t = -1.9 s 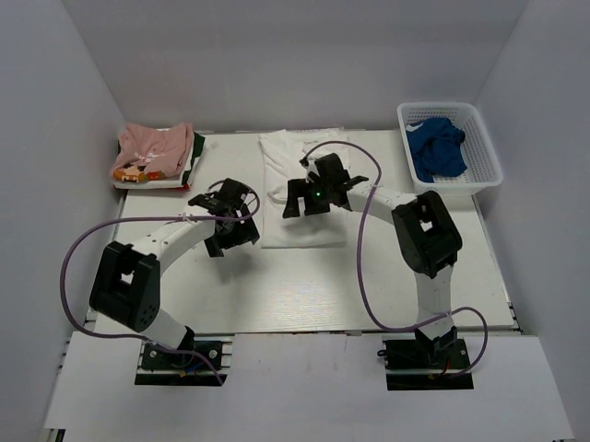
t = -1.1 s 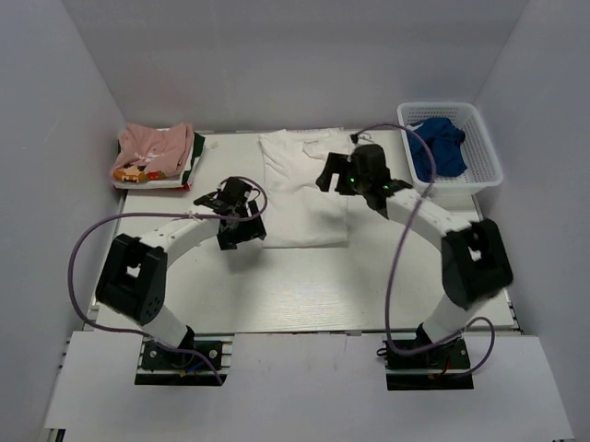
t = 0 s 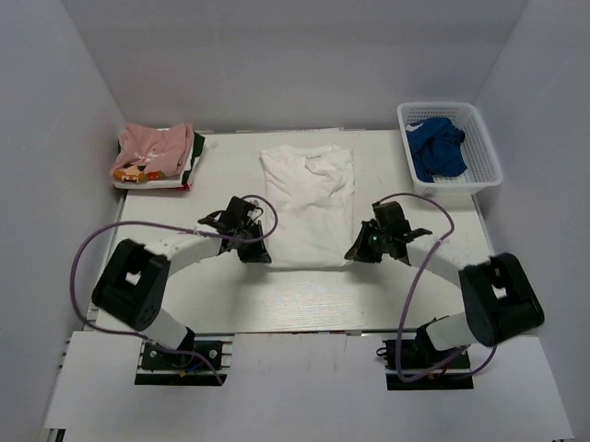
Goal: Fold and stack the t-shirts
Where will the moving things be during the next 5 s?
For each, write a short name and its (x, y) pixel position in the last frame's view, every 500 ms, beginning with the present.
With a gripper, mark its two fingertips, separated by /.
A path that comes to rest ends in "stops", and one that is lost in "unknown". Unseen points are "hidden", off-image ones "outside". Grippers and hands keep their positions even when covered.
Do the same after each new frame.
white t-shirt: (309, 207) (308, 213) (307, 203) (306, 196) (306, 194) (306, 194) (311, 194) (315, 194) (318, 194) (317, 196) (323, 199)
robot's left gripper: (270, 259)/(270, 259) (270, 239)/(270, 239) (267, 177)/(267, 177) (269, 161)/(269, 161) (252, 167)/(277, 160) (253, 172)/(278, 166) (256, 183)/(281, 179) (267, 186)/(288, 183) (279, 183)/(294, 181) stops
robot's right gripper: (347, 256)/(347, 256) (354, 242)/(354, 242) (351, 185)/(351, 185) (344, 161)/(344, 161) (334, 166)/(355, 174) (329, 195)/(330, 195) (336, 200)/(347, 204) (345, 178)/(369, 183) (339, 187)/(354, 190) (340, 191)/(340, 191) (354, 196)/(354, 197)

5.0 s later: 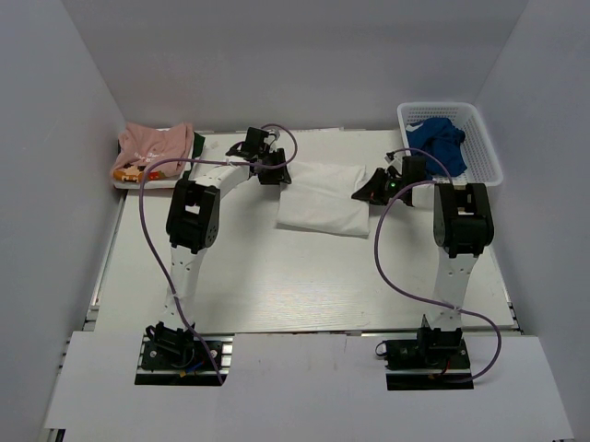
white t-shirt: (324, 199) (327, 198) (309, 196) (234, 177) (198, 158) (176, 131) (167, 144) (161, 142) stops
robot's left gripper: (279, 183)/(290, 181) (294, 185)/(294, 185) (276, 186)/(276, 186) (204, 151)/(205, 151) (175, 118)/(175, 118) (143, 96)/(144, 96) (127, 127)/(128, 128) (117, 122)/(127, 124) (117, 132)/(144, 129) (100, 159)/(124, 142) (112, 179)/(130, 159)
robot's right gripper: (354, 196)/(354, 197) (357, 181)/(375, 190) (374, 181)/(397, 190) (375, 185)/(398, 194) (373, 185)/(395, 193) (371, 183)/(393, 191) (368, 178)/(391, 186) (363, 181)/(386, 188) (359, 185)/(382, 190) (358, 191)/(382, 194) (357, 197)/(381, 200)

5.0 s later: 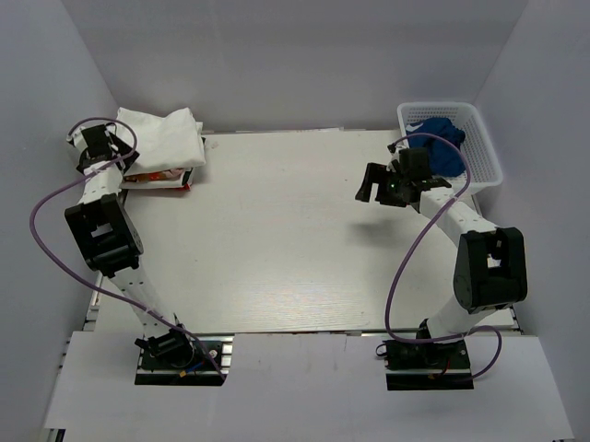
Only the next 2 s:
robot's left gripper: (112, 179)/(130, 159) (118, 164)/(118, 164) (108, 146)/(108, 146) (102, 163)/(124, 146) (125, 151)/(147, 133)

